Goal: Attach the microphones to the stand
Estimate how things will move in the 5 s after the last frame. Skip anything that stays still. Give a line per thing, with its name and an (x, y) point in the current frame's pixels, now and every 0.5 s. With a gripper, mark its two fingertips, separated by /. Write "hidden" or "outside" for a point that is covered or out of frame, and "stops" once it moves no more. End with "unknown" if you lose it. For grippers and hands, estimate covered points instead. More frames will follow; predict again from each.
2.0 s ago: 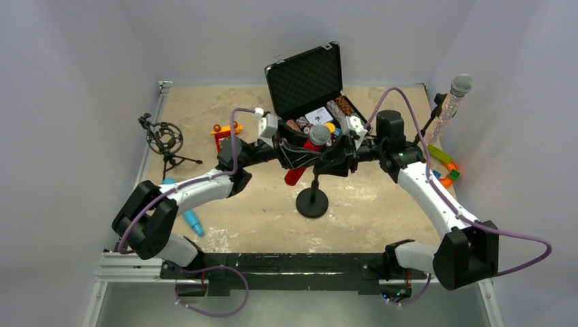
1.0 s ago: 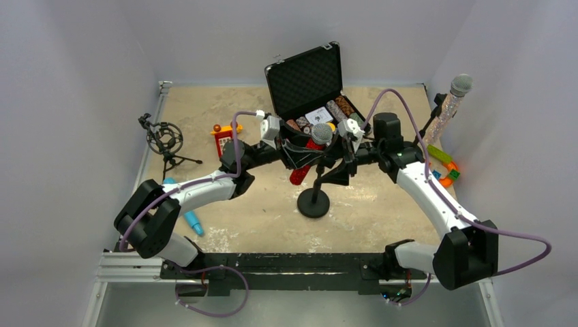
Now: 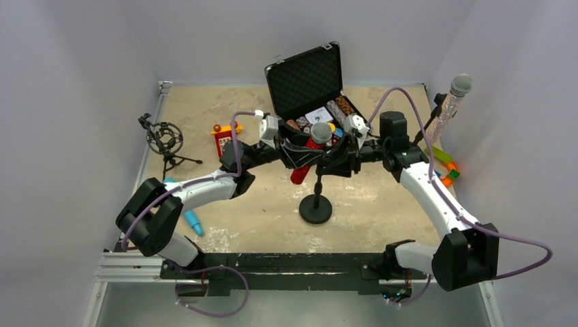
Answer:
red glitter microphone: (311, 153) (308, 156) (319, 168) (315, 170) (316, 170) (316, 170) (316, 168) (303, 158) (275, 132) (263, 96) (253, 72)
black round-base microphone stand: (316, 193) (316, 194) (319, 195) (319, 196) (319, 196) (319, 196) (318, 195) (306, 186) (279, 160) (266, 126) (257, 103)
robot's left gripper: (321, 139)/(324, 150) (317, 140)/(320, 154) (304, 138)/(310, 166) (289, 154)/(295, 182) (294, 165)/(302, 192) (307, 163)/(317, 190) (317, 157)/(326, 181) (318, 161)/(323, 175) (272, 126)/(281, 136) (251, 73)/(264, 79) (251, 65)/(264, 69)
robot's right gripper: (320, 171)/(319, 162) (320, 178)/(317, 163) (321, 183)/(317, 162) (322, 185)/(318, 162) (324, 185)/(320, 161) (324, 184)/(320, 161) (324, 184)/(320, 161) (324, 184)/(321, 160) stops

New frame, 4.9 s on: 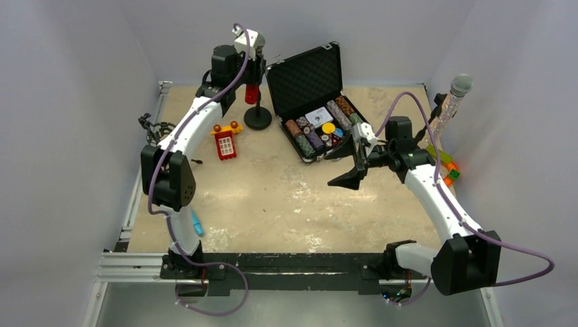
black tripod stand with shock mount: (166, 145) (166, 145) (166, 145) (166, 145) (166, 145) (166, 145) (166, 145) (166, 145) (165, 145) (169, 147) (196, 154)
robot's left gripper: (252, 64)/(264, 68) (247, 68)/(260, 71) (228, 52)/(255, 57) (202, 85)/(232, 92) (174, 144)/(207, 143) (143, 135)/(175, 122) (133, 130)/(161, 113) (139, 127)/(159, 115) (146, 123)/(152, 120) (151, 124)/(157, 121) (176, 129)/(182, 127)

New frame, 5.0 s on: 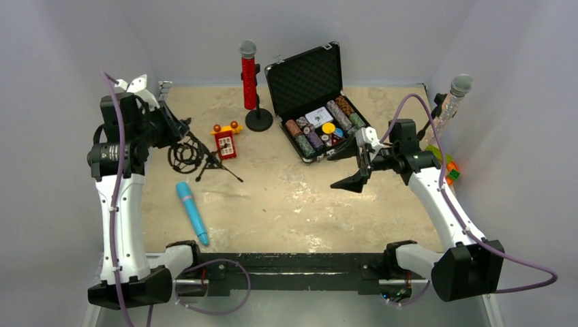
black tripod stand with shock mount: (198, 154) (256, 154) (290, 154) (288, 168) (285, 176) (288, 176) stops
blue microphone: (192, 213) (193, 213) (190, 214) (189, 214) (189, 215) (189, 215) (191, 215) (194, 214) (206, 201) (211, 158) (225, 138)
robot's left gripper: (181, 130)/(187, 128) (256, 126)/(261, 127) (299, 132)/(302, 135) (298, 136)/(307, 146) (262, 120)/(281, 139) (204, 164)/(230, 164) (172, 195)/(193, 179) (184, 210)/(196, 197) (199, 199)/(206, 192) (210, 147)/(218, 148) (230, 121)/(235, 137)
robot's right gripper: (331, 185)/(327, 159) (332, 183)/(329, 157) (334, 181)/(332, 156) (334, 181)/(333, 155) (334, 180)/(333, 155) (335, 181)/(333, 155) (335, 182)/(333, 156) (335, 182)/(333, 156) (336, 182)/(334, 156) (337, 179)/(336, 152) (340, 179)/(337, 152)

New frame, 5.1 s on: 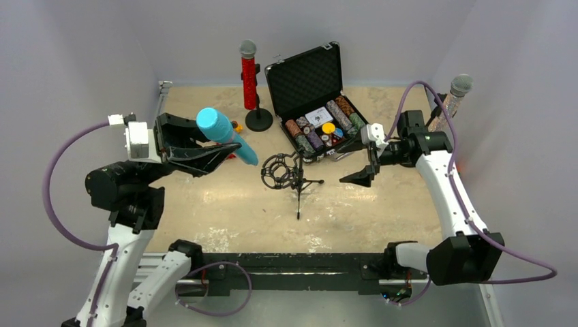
blue microphone: (227, 136) (255, 132) (259, 141) (266, 152) (273, 164) (275, 166) (277, 169) (278, 172) stops
robot's left gripper: (234, 122)/(239, 138) (262, 120)/(266, 132) (264, 131)/(269, 141) (276, 144)/(279, 154) (273, 144)/(279, 162) (267, 147)/(275, 171) (242, 155)/(260, 175) (252, 181)/(262, 183) (264, 179)/(267, 177) (258, 180)/(258, 179) (261, 183)/(262, 179)
robot's right gripper: (340, 179)/(338, 152) (341, 181)/(339, 153) (340, 182)/(339, 155) (340, 182)/(339, 155) (340, 182)/(339, 155) (340, 183)/(338, 156) (332, 170)/(326, 140) (306, 179)/(301, 157) (296, 172)/(294, 164) stops

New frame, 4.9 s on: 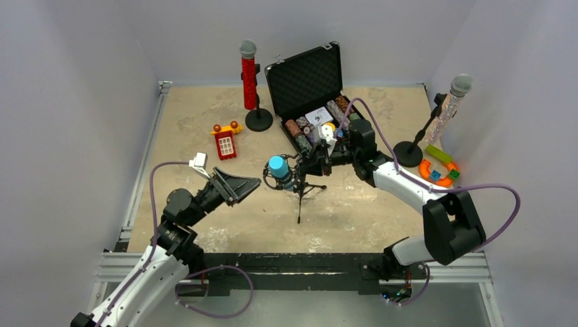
black tripod stand with shock mount: (293, 180) (293, 179) (293, 179) (292, 167) (292, 163) (292, 163) (276, 145) (256, 122) (255, 129) (254, 131) (253, 133)
blue microphone: (283, 173) (283, 172) (283, 171) (282, 159) (280, 152) (276, 152) (256, 127) (236, 99) (235, 110) (234, 113) (233, 117)
robot's left gripper: (258, 183)/(260, 179) (264, 182)/(264, 179) (270, 179)/(270, 178) (268, 155)/(268, 154) (270, 143)/(270, 142) (225, 161)/(237, 167) (196, 180)/(220, 184) (190, 183)/(215, 186) (193, 184)/(218, 187) (199, 185)/(223, 191) (213, 176)/(235, 187)
robot's right gripper: (295, 169)/(295, 167) (295, 168)/(295, 166) (295, 169)/(295, 166) (297, 166)/(297, 163) (295, 163)/(295, 160) (295, 163)/(295, 160) (278, 149)/(278, 146) (258, 121)/(259, 118) (258, 133)/(259, 130) (262, 139)/(263, 124) (297, 148)/(302, 123)

